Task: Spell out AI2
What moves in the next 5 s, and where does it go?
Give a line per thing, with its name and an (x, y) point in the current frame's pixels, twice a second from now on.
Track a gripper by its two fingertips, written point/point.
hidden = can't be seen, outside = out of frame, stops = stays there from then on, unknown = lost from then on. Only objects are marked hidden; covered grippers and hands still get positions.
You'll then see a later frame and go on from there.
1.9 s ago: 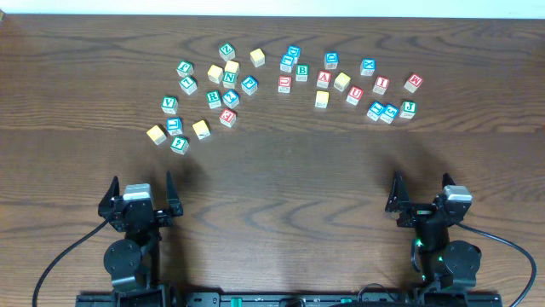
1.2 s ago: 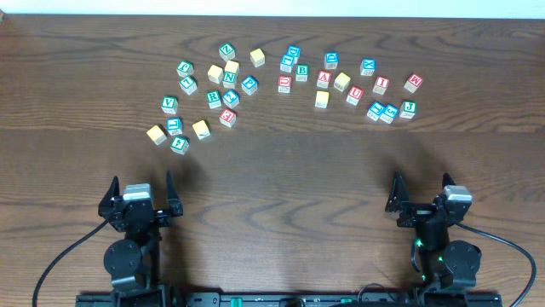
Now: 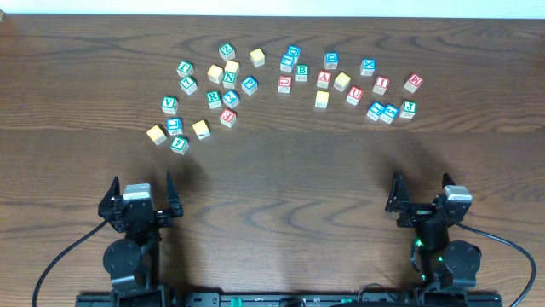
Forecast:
robot's left gripper: (118, 179)/(166, 174) (107, 159)/(158, 156) (116, 115)/(165, 118) (138, 77)/(185, 83) (203, 64)/(244, 77) (212, 72)/(252, 85) (187, 63)/(230, 69) (152, 59)/(199, 60) stops
robot's right gripper: (397, 172)/(441, 174) (397, 172)/(441, 174) (397, 172)/(441, 174) (397, 172)/(441, 174) (397, 172)/(441, 174) (397, 172)/(441, 174) (409, 158)/(457, 159) (413, 84)/(463, 89) (371, 21)/(415, 21) (301, 55)/(337, 51) (308, 58)/(336, 60)

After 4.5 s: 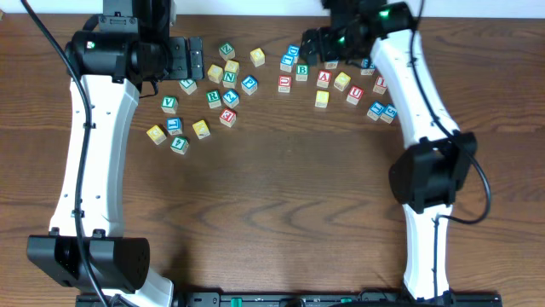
red letter A block: (324, 79) (324, 79) (324, 79) (324, 79) (324, 79) hidden hidden hidden hidden (274, 128) (272, 129)
robot's right gripper: (301, 55)/(337, 51) (308, 58)/(336, 60) (307, 71)/(331, 73) (308, 74)/(331, 76) (313, 71)/(332, 74) (316, 75)/(332, 77) (319, 77)/(328, 79) (320, 77)/(328, 78) (312, 79)/(320, 80) (281, 122)/(288, 122) (270, 129)/(278, 128)

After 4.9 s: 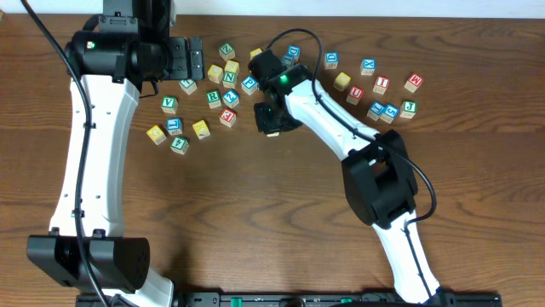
robot's right gripper: (269, 129)/(277, 128) (270, 129)/(279, 128) (271, 128)/(280, 127) (270, 130)/(282, 129) (285, 101)/(300, 102) (345, 74)/(363, 79) (385, 66)/(405, 72) (382, 73)/(399, 78) (378, 76)/(393, 81) (377, 80)/(390, 84) (379, 81)/(387, 83)

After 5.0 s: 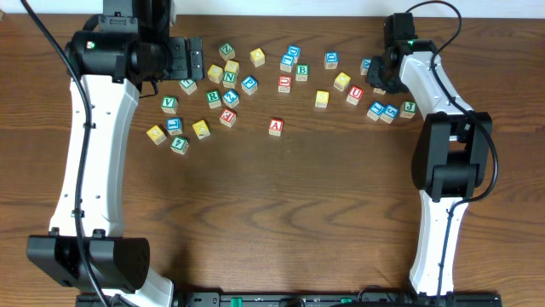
red letter I block: (381, 85) (385, 73) (341, 97) (305, 117) hidden hidden (289, 130) (288, 130) (288, 130) hidden hidden
robot's right gripper: (379, 81)/(387, 83) (383, 66)/(391, 69) (342, 90)/(351, 92) (297, 112)/(306, 112) (285, 122)/(295, 121) (288, 126)/(298, 126) (284, 124)/(295, 123) (283, 123)/(295, 123) (289, 118)/(300, 119) (297, 132)/(297, 132) (290, 142)/(290, 142)

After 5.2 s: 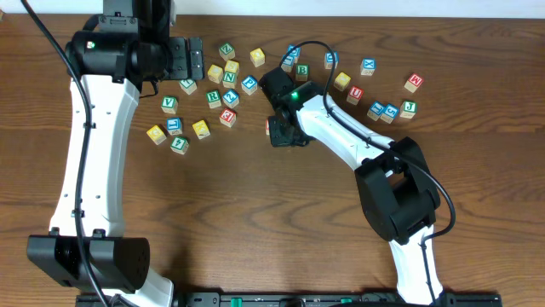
robot's left gripper: (153, 59)/(199, 59) (153, 59)/(199, 59) (153, 59)/(199, 59) (153, 59)/(199, 59) (153, 59)/(199, 59) (153, 59)/(199, 59) (153, 59)/(199, 59) (153, 59)/(199, 59) (152, 59)/(199, 59) (192, 71)/(220, 64) (207, 95)/(226, 81)
robot's right gripper: (289, 138)/(289, 138) (288, 136)/(288, 136) (299, 120)/(299, 120) (300, 121)/(300, 121) (298, 126)/(298, 126) (295, 128)/(295, 128) (292, 127)/(292, 127) (308, 105)/(320, 106) (352, 78)/(369, 82) (350, 80)/(369, 84) (346, 84)/(366, 87)

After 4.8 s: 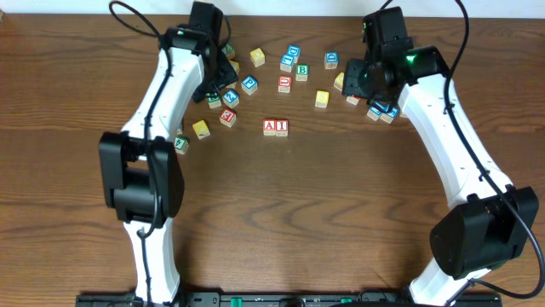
robot's left gripper: (204, 92)/(225, 80) (216, 94)/(235, 81) (221, 97)/(238, 84) (222, 99)/(238, 87) (225, 99)/(235, 91) (225, 98)/(235, 92) (223, 91)/(232, 87) (241, 85)/(252, 84) (298, 107)/(309, 108) (306, 122)/(316, 124) (301, 120)/(311, 121)
robot's right gripper: (346, 84)/(366, 87) (345, 84)/(367, 88) (345, 86)/(368, 90) (345, 86)/(368, 90) (345, 86)/(369, 90) (345, 86)/(371, 90) (345, 86)/(371, 90) (359, 76)/(387, 82) (394, 78)/(421, 88) (394, 82)/(422, 92) (393, 85)/(422, 95)

